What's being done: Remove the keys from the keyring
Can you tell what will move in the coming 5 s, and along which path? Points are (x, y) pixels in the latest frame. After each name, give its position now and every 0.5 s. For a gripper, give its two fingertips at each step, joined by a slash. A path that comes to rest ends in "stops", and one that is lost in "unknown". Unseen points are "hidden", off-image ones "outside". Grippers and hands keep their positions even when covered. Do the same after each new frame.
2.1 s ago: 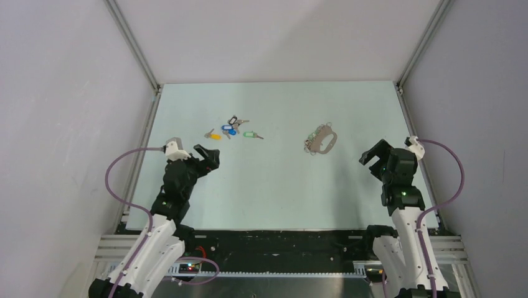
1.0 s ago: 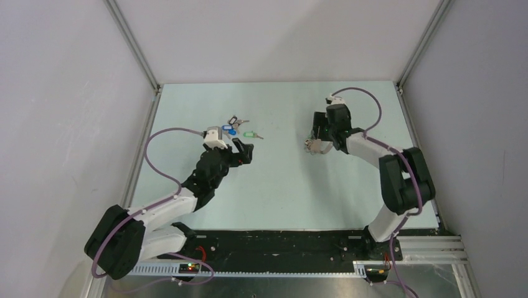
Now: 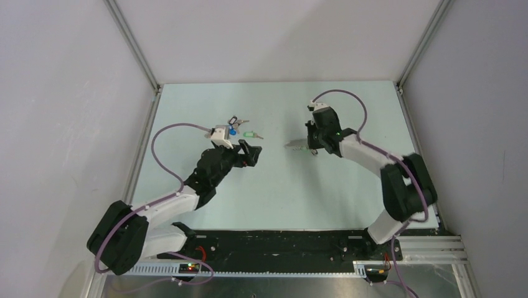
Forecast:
metal keyring holder with tagged keys: (302, 146) (303, 145) (295, 153) (288, 151) (293, 153) (295, 163) (290, 176) (288, 178) (289, 174) (298, 150) (294, 147)
robot's left gripper: (242, 146)/(260, 147) (259, 146)/(275, 152) (276, 151)/(290, 165) (276, 153)/(285, 161) (282, 161)/(282, 161) (282, 170)/(282, 170) (284, 177)/(284, 177) (283, 178)/(283, 178) (269, 159)/(279, 174) (233, 143)/(257, 152) (264, 158)/(278, 173)
robot's right gripper: (310, 142)/(310, 142) (308, 139)/(308, 139) (304, 140)/(304, 140) (294, 147)/(294, 147) (296, 154)/(306, 148) (309, 169)/(316, 155) (300, 181)/(301, 165) (303, 175)/(303, 165) (307, 169)/(307, 166) (317, 153)/(319, 150) (312, 151)/(313, 149)

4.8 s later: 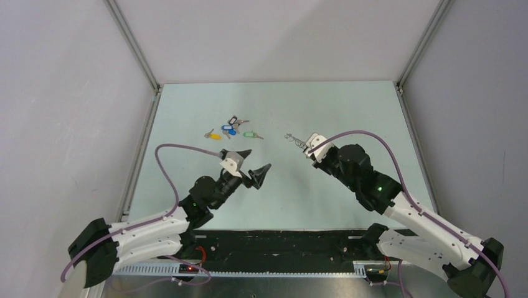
metal keyring holder with tagged keys: (299, 144) (284, 152) (274, 156) (269, 158) (269, 158) (272, 157) (280, 158) (285, 167) (287, 176) (267, 164) (254, 161)
robot's left gripper: (253, 150)/(270, 163) (275, 164)/(285, 182) (278, 165)/(285, 180) (280, 167)/(284, 178) (281, 171)/(283, 174) (281, 171)/(282, 172) (286, 169)/(286, 169) (287, 173)/(287, 173) (291, 177)/(291, 177) (260, 155)/(260, 155) (247, 148)/(247, 148)
robot's right gripper: (317, 150)/(319, 148) (302, 154)/(303, 152) (291, 157)/(292, 154) (285, 159)/(287, 156) (286, 159)/(287, 156) (289, 158)/(290, 155) (296, 160)/(298, 157) (302, 175)/(309, 167) (310, 173)/(318, 165) (307, 160)/(322, 152) (296, 140)/(318, 133)

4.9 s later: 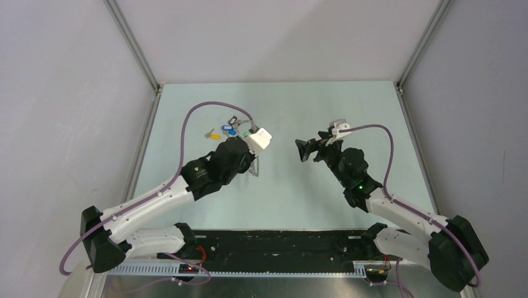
metal keyring holder with tagged keys: (253, 161) (259, 161) (263, 169) (267, 178) (269, 181) (271, 183) (274, 183) (277, 183) (279, 182) (277, 180) (273, 177)
robot's left gripper: (247, 149)/(247, 149) (252, 155)/(252, 155) (266, 170)/(266, 170) (267, 173)/(267, 173) (267, 173)/(267, 173) (269, 177)/(269, 177) (267, 174)/(267, 174) (269, 176)/(269, 176) (269, 176)/(269, 176) (267, 173)/(267, 173) (265, 171)/(265, 171)
robot's right gripper: (297, 139)/(318, 132) (289, 149)/(307, 139) (280, 168)/(287, 157) (275, 177)/(279, 167) (272, 181)/(273, 175) (271, 179)/(272, 176) (276, 177)/(276, 177) (279, 176)/(279, 176) (280, 176)/(280, 176) (278, 174)/(278, 174) (274, 169)/(274, 169)

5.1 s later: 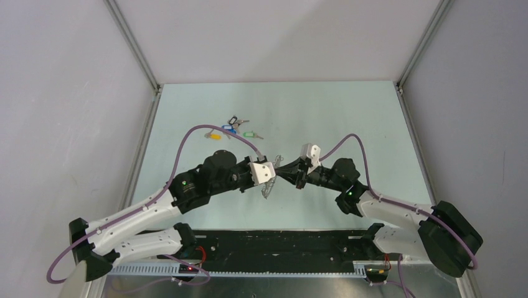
metal keyring holder with tagged keys: (271, 176) (265, 178) (259, 179) (263, 177) (262, 178) (263, 179) (265, 182) (268, 187) stops
robot's right gripper: (273, 169)/(273, 169) (266, 169)/(266, 169) (261, 173)/(261, 173) (266, 174)/(266, 173) (282, 168)/(287, 160) (293, 162)/(304, 148) (279, 183)/(283, 169) (275, 184)/(276, 177) (271, 186)/(271, 180) (268, 189)/(268, 184) (265, 185)/(265, 183)

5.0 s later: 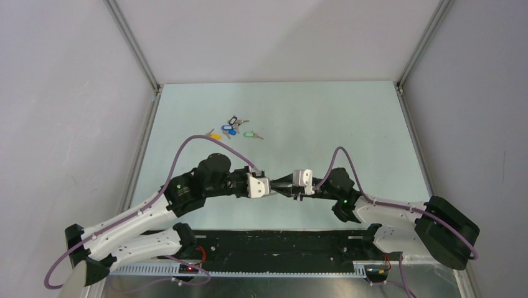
robot's right gripper: (265, 186)/(265, 182) (267, 184)/(267, 184) (270, 184)/(270, 184) (267, 183)/(267, 183) (266, 184)/(266, 184) (262, 183)/(262, 183) (260, 180)/(260, 180) (263, 179)/(263, 179) (269, 175)/(269, 175) (268, 176)/(268, 176) (261, 184)/(261, 184)

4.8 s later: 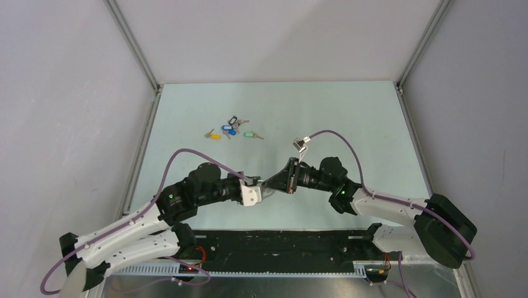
robot's right gripper: (262, 183)/(262, 183) (265, 181)/(267, 181) (283, 175)/(286, 169) (282, 190)/(283, 183) (273, 191)/(274, 185) (266, 188)/(267, 182) (263, 185)/(263, 185) (268, 188)/(268, 188) (269, 188)/(269, 188) (267, 186)/(267, 186) (267, 183)/(267, 183)

